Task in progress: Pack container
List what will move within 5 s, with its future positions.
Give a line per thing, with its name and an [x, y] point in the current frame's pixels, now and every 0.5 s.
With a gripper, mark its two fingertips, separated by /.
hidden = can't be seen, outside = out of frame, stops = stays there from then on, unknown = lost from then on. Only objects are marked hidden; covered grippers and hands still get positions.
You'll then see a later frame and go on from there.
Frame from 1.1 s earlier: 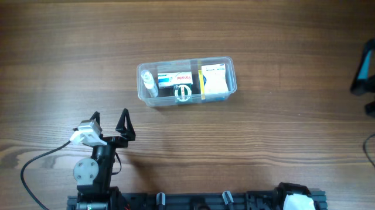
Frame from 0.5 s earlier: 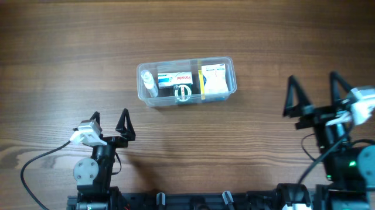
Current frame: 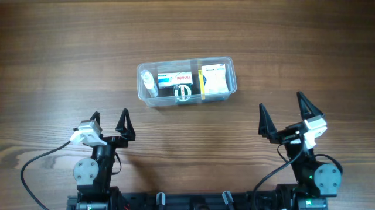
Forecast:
robot's right gripper: [262, 104]/[297, 92] [259, 109]/[291, 99] [254, 113]/[284, 105] stops

